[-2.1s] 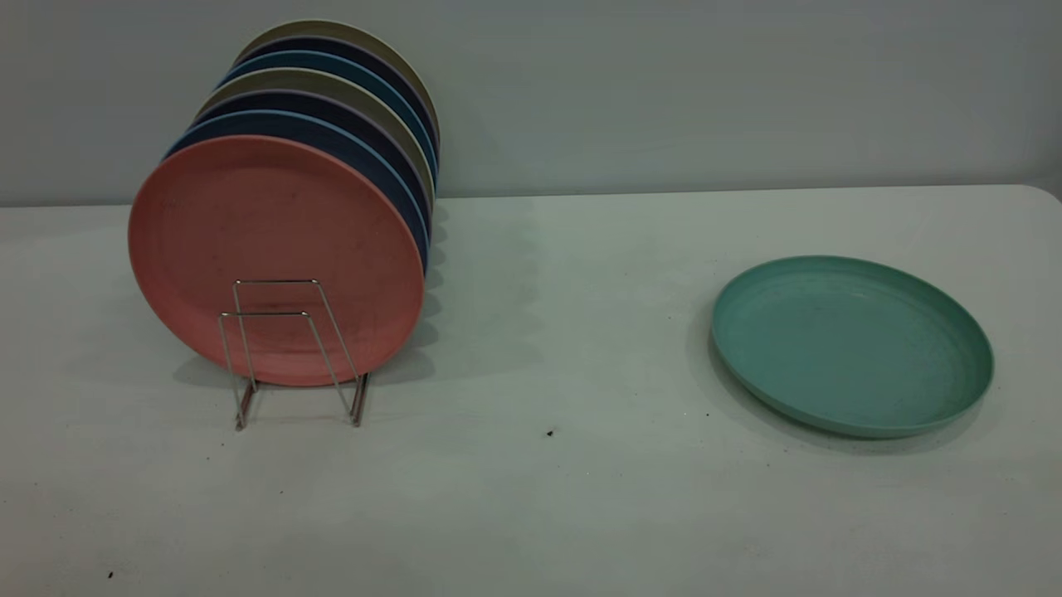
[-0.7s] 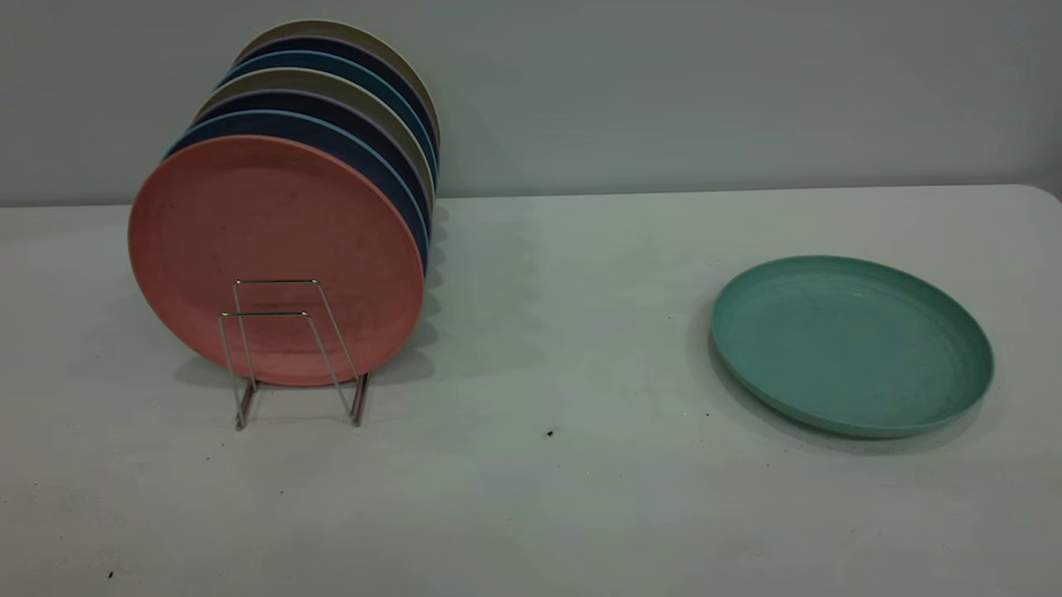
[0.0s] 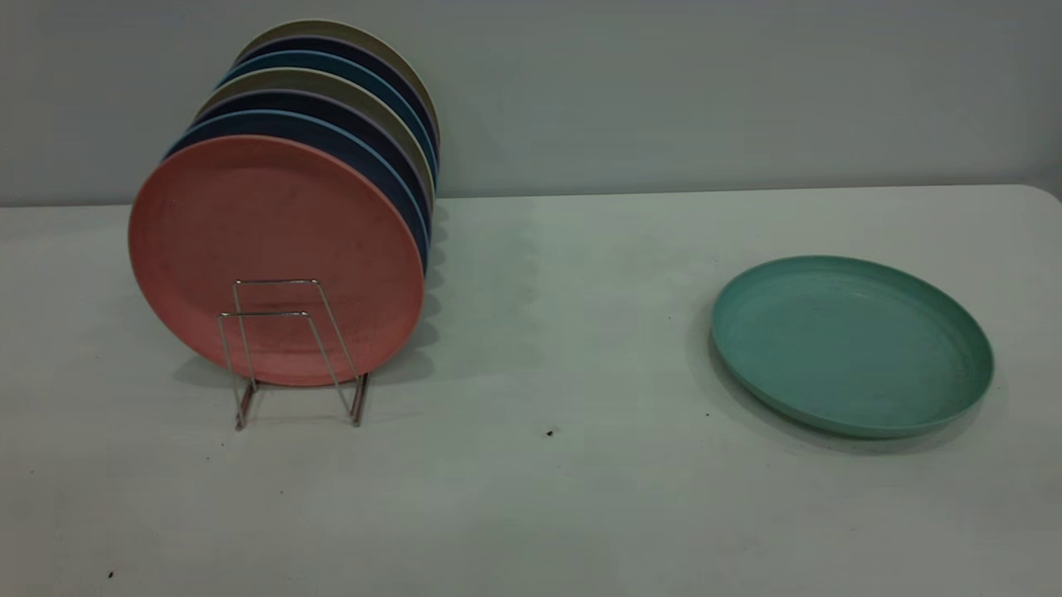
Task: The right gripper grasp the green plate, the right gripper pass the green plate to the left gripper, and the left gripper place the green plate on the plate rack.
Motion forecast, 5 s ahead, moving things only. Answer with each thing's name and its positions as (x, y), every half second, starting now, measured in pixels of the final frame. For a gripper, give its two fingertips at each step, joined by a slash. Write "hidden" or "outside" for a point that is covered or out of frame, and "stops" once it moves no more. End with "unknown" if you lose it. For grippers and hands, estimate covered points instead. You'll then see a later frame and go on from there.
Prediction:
green plate: (851, 345) (851, 345) (851, 345) (851, 345) (851, 345) (816, 339) (716, 340) (620, 334) (582, 312) (578, 308) (497, 269)
robot's left gripper: outside outside (76, 114)/(150, 104) (347, 187)/(411, 177) (387, 218)/(450, 207) (390, 226)/(453, 214) (405, 263)/(468, 246) (419, 276)/(482, 255) (474, 262)/(486, 258) (479, 264)/(485, 263) (450, 184)/(455, 185)
robot's right gripper: outside outside (885, 296)/(956, 306) (942, 306)/(1003, 335) (949, 353)/(996, 386) (912, 366)/(943, 392) (815, 373)/(816, 374) (738, 321)/(739, 322) (696, 323)/(697, 323) (689, 261)/(700, 272) outside

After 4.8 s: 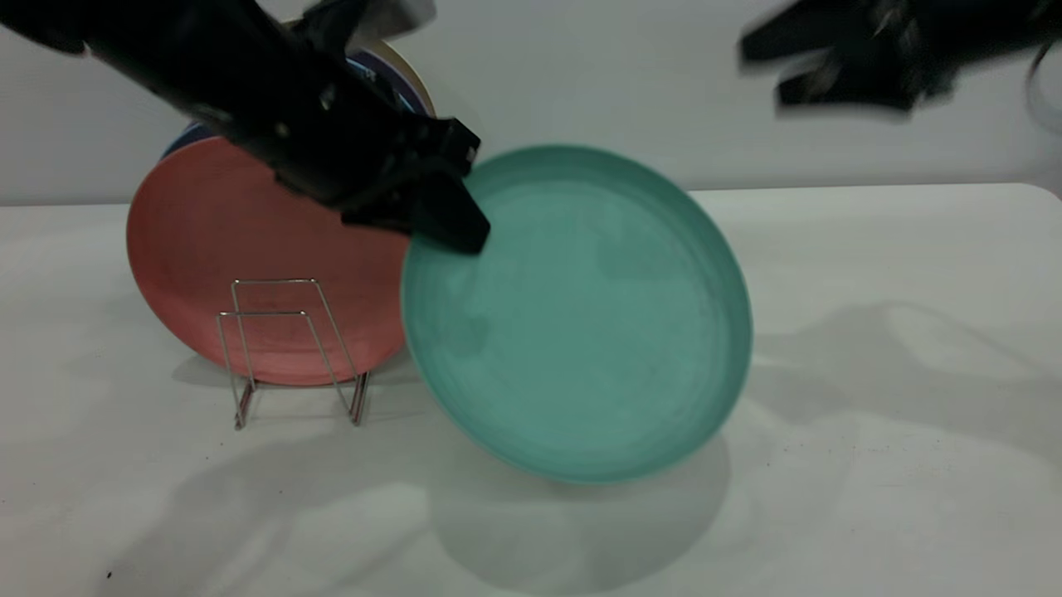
green plate: (576, 313) (336, 178) (266, 162) (197, 145) (173, 148) (198, 174) (218, 229) (241, 276) (249, 295) stops
robot's left gripper: (476, 243)/(482, 242) (254, 47)/(257, 51) outside outside (174, 16)/(173, 24) (200, 50)/(198, 58) (216, 100)/(214, 111) (219, 90)/(213, 140) outside outside outside
robot's right gripper: (743, 57)/(774, 100) outside outside outside outside outside outside outside outside outside outside

